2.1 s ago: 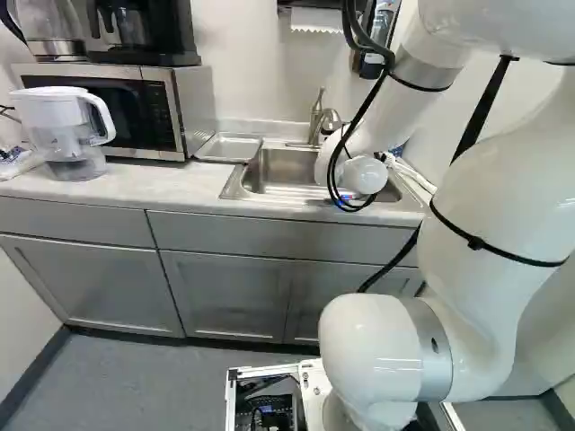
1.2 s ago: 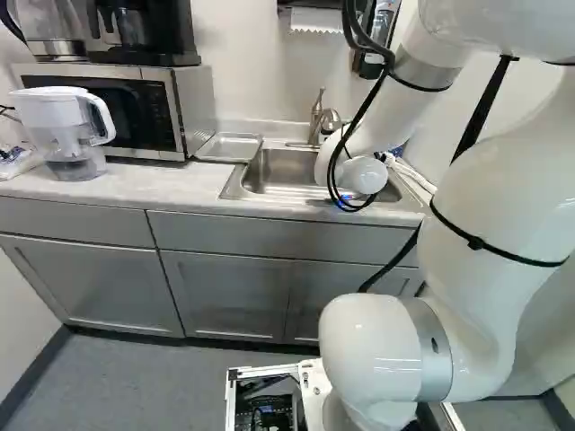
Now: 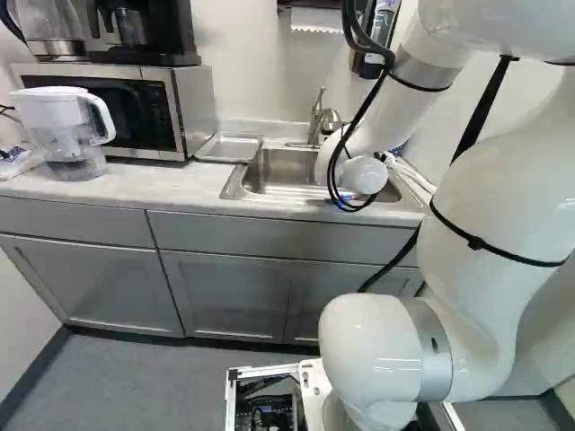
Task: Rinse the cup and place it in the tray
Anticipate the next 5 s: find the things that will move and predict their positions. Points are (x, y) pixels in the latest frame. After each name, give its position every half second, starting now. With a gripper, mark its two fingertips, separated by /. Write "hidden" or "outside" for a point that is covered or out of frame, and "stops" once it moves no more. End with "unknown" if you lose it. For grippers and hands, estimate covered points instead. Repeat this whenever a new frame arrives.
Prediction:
black gripper with orange tips: (317, 162)/(340, 163) (317, 162)/(340, 163) (317, 162)/(340, 163) (316, 162)/(339, 163) (311, 162)/(333, 163) (302, 159)/(324, 161) (291, 153)/(314, 155) (283, 146)/(305, 147) (276, 138)/(299, 140) (272, 130)/(295, 132) (268, 122)/(291, 124)

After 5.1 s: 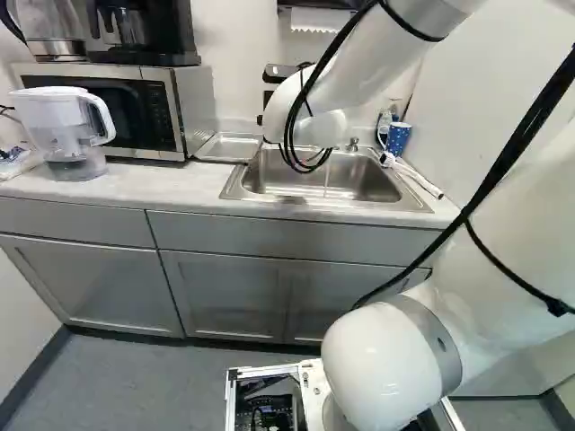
black gripper with orange tips: (268, 121)/(290, 123) (265, 118)/(287, 122) (266, 115)/(286, 125) (268, 112)/(283, 128) (271, 110)/(280, 129) (274, 109)/(276, 130) (278, 109)/(273, 130) (281, 110)/(270, 129) stops

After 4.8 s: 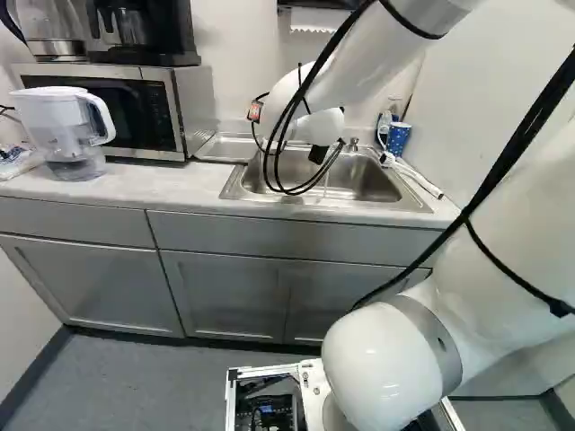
black gripper with orange tips: (284, 111)/(268, 127) (281, 110)/(270, 129) (277, 109)/(274, 130) (273, 109)/(278, 130) (270, 110)/(280, 129) (268, 111)/(283, 127) (266, 114)/(286, 126) (265, 118)/(287, 122) (262, 118)/(284, 119) (252, 117)/(274, 118) (240, 119)/(263, 119)

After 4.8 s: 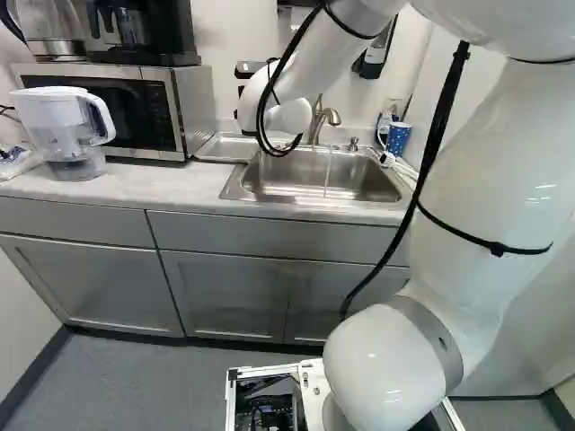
black gripper with orange tips: (243, 117)/(266, 118) (236, 121)/(258, 122) (231, 126)/(253, 127) (227, 131)/(249, 132) (224, 133)/(249, 134) (221, 132)/(252, 133) (217, 132)/(255, 133) (217, 124)/(255, 124) (219, 115)/(257, 116) (225, 107)/(263, 108) (236, 101)/(274, 102)

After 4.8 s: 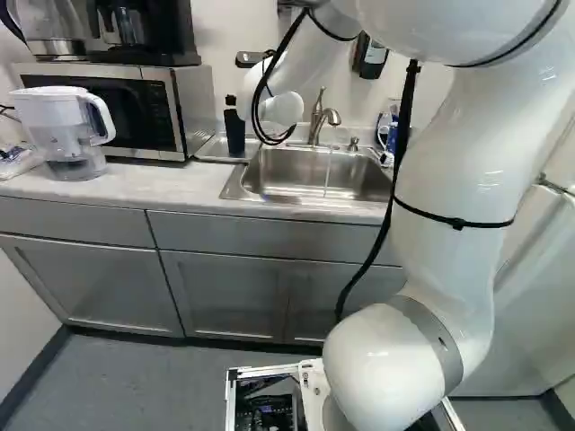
black gripper with orange tips: (231, 103)/(269, 104) (244, 97)/(282, 98) (257, 90)/(295, 92) (270, 83)/(308, 85) (279, 78)/(317, 80) (287, 74)/(325, 76) (285, 75)/(325, 78) (283, 80)/(324, 83) (283, 86)/(324, 89) (284, 89)/(326, 92) (288, 88)/(331, 92)

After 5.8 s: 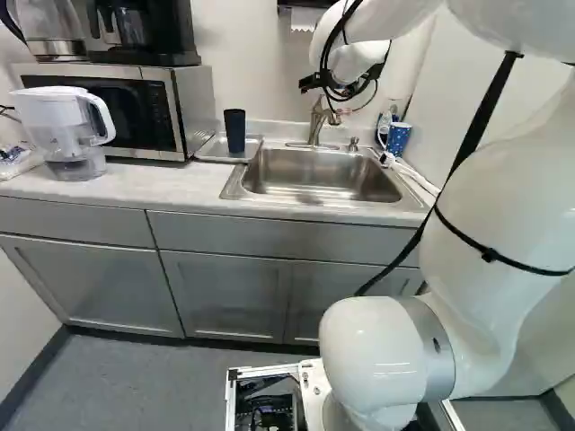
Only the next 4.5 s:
metal faucet handle: (318, 102) (318, 102) (318, 102) (318, 102) (318, 102) (318, 102) (319, 101) (322, 101) (311, 98) (300, 95)
black gripper with orange tips: (303, 92)/(346, 96) (307, 103)/(352, 108) (310, 127)/(355, 131) (311, 148)/(354, 150) stops

